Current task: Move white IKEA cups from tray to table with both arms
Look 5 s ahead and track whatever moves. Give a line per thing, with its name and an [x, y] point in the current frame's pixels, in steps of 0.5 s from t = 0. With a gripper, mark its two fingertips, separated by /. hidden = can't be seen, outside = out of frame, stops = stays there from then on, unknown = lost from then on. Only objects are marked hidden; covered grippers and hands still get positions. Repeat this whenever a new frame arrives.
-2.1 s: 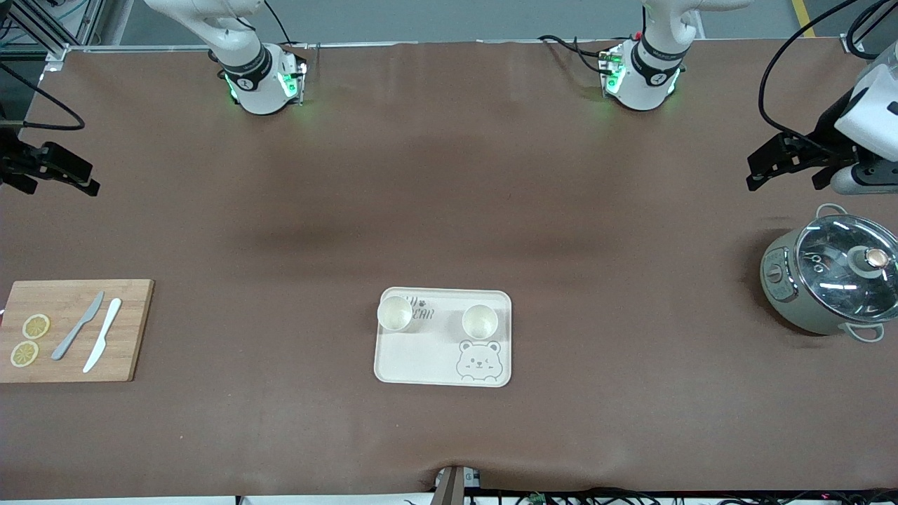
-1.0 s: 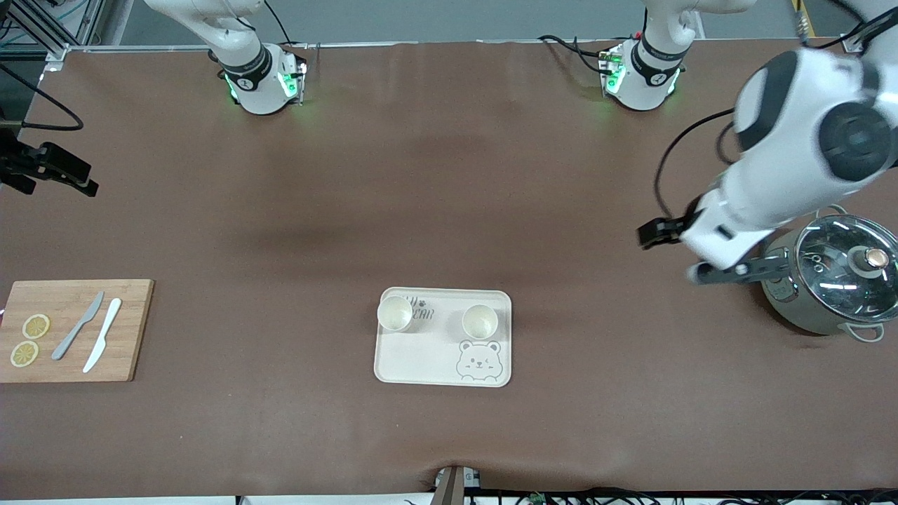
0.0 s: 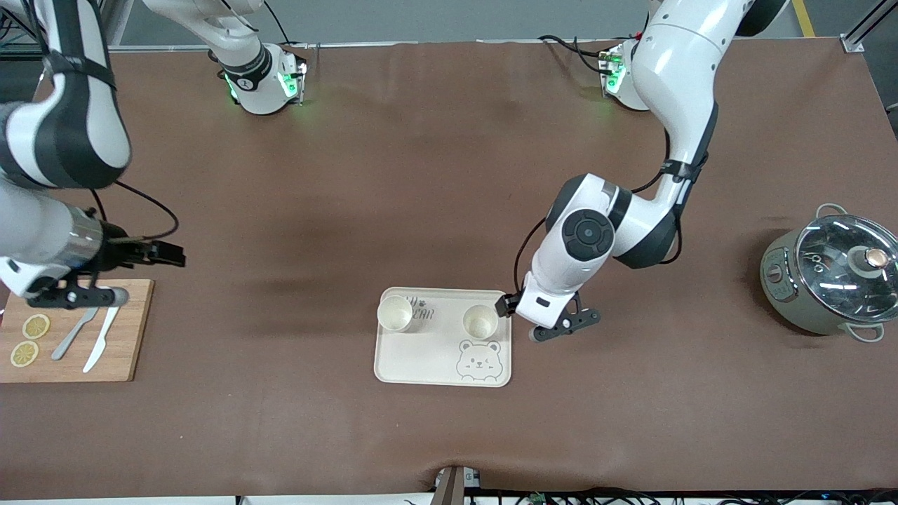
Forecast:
white cup: [396, 314] [396, 314] [396, 314] [396, 314] [396, 314] [395, 314] [385, 309] [316, 312] [246, 304] [204, 299] [199, 297]
white cup: [480, 321] [480, 321] [480, 321] [480, 321] [491, 327] [564, 311] [622, 283] [645, 283] [650, 278] stops
robot's left gripper: [507, 313]/[544, 301] [489, 324]/[516, 315] [478, 323]/[502, 316] [485, 318]/[487, 318] [503, 325]/[505, 325] [578, 307]/[579, 306] [634, 277]/[635, 276] [652, 276]/[652, 275] [659, 274]/[663, 271] [668, 279]/[692, 258] [702, 271]/[736, 243]
robot's right gripper: [134, 263]/[181, 261] [203, 294]/[246, 293] [251, 293]/[292, 303] [325, 306]/[360, 324] [365, 295]/[396, 314] [377, 296]/[395, 307] [381, 305]/[382, 306] [296, 307]/[297, 308] [220, 298]/[221, 298] [187, 296]/[188, 296] [182, 295]/[183, 295]

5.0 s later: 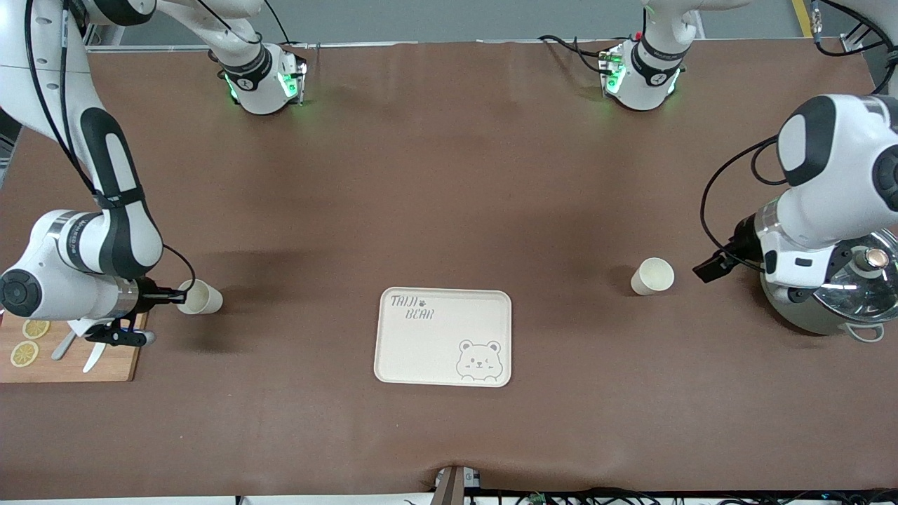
robot's left gripper: [699, 273]/[732, 244] [728, 247]/[768, 221] [774, 223]/[823, 205] [815, 198]/[870, 179] [811, 172]/[870, 158] [802, 162]/[864, 156] [785, 164]/[847, 159] [781, 167]/[842, 163] stops
robot's right gripper: [183, 296]/[183, 296] [173, 294]/[188, 296] [151, 301]/[190, 303] [100, 327]/[150, 325] [42, 230]/[103, 226] [43, 187]/[103, 185] [50, 180]/[107, 177] [45, 180]/[103, 178] stops

